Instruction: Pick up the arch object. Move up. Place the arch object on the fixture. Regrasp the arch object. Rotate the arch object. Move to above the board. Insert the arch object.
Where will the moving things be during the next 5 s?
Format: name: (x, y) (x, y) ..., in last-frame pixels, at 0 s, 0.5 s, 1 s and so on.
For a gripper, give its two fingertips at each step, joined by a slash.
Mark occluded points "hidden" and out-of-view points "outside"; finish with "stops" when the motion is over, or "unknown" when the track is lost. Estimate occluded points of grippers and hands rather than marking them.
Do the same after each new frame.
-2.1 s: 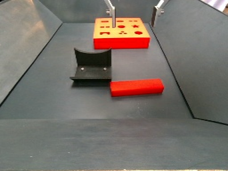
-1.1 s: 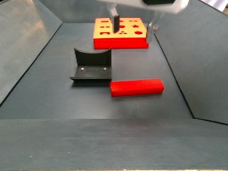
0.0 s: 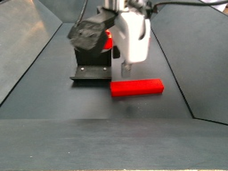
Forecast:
red arch-shaped peg: (137, 88) (137, 88) (137, 88) (137, 89) (137, 91) (136, 91) (133, 90) (135, 78) (137, 60) (138, 39) (124, 15)
gripper: (116, 60)/(124, 76) (116, 72)/(117, 90) (119, 80)/(120, 100) (121, 84)/(122, 104) (121, 89)/(122, 98) (117, 90)/(118, 99) (116, 87)/(116, 97) (117, 76)/(117, 85) (116, 59)/(117, 68) (117, 39)/(118, 47) (103, 17)/(106, 23)

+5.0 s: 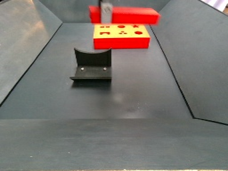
red arch-shaped peg: (124, 15) (106, 1) (89, 0) (91, 13) (90, 14) (91, 21) (92, 31) hidden hidden (92, 54) (92, 54)
gripper: (103, 17)/(106, 23) (86, 2)/(93, 7) (73, 1)/(84, 6) (78, 19)/(92, 23) (82, 22)/(97, 23) (83, 22)/(98, 22) (86, 40)/(99, 40) (87, 60)/(99, 60) (86, 69)/(97, 68) (77, 64)/(103, 64) (74, 47)/(102, 47)

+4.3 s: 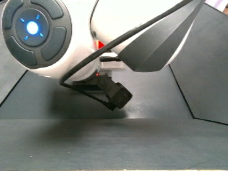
gripper: (79, 68)/(104, 68) (75, 54)/(103, 54) (71, 36)/(101, 35) (70, 4)/(101, 2) outside outside outside outside outside outside (78, 22)/(105, 21)

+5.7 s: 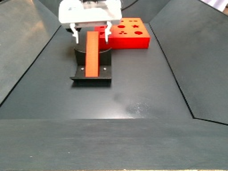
red arch-shaped peg: (92, 54) (99, 48) (112, 33) (132, 17) (147, 9) (146, 12) (141, 16) (144, 16) (146, 16) stops
gripper: (81, 45)/(105, 43) (92, 40)/(104, 39) (103, 25)/(117, 24) (120, 0)/outside outside outside outside outside outside outside/(151, 0) outside/(149, 0)

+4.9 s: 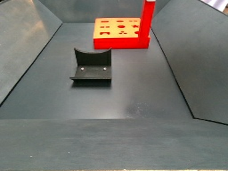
red arch-shaped peg: (147, 17) (147, 17) (147, 17) (147, 17) (147, 17) (148, 20) (145, 35) (143, 45) (142, 49) stops
gripper: outside/(149, 0) outside outside outside outside (156, 3)/(142, 3) (151, 28)/(138, 28) (155, 40)/(128, 40) (159, 22)/(130, 22) (161, 15)/(132, 16) (158, 13)/(135, 18)

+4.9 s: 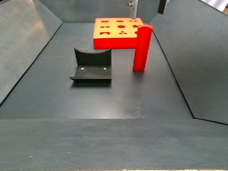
red arch-shaped peg: (142, 49) (142, 49) (142, 49) (142, 49) (142, 49) (142, 49) (142, 49) (142, 49) (142, 49) (142, 49) (141, 35)
gripper: (159, 14)/(134, 17) (154, 12)/(138, 19) (150, 11)/(144, 20) (145, 11)/(150, 21) (140, 11)/(155, 21) (136, 11)/(160, 20) (133, 13)/(162, 19) (132, 14)/(163, 17) (132, 18)/(163, 19) (130, 37)/(158, 37) (135, 35)/(147, 35)

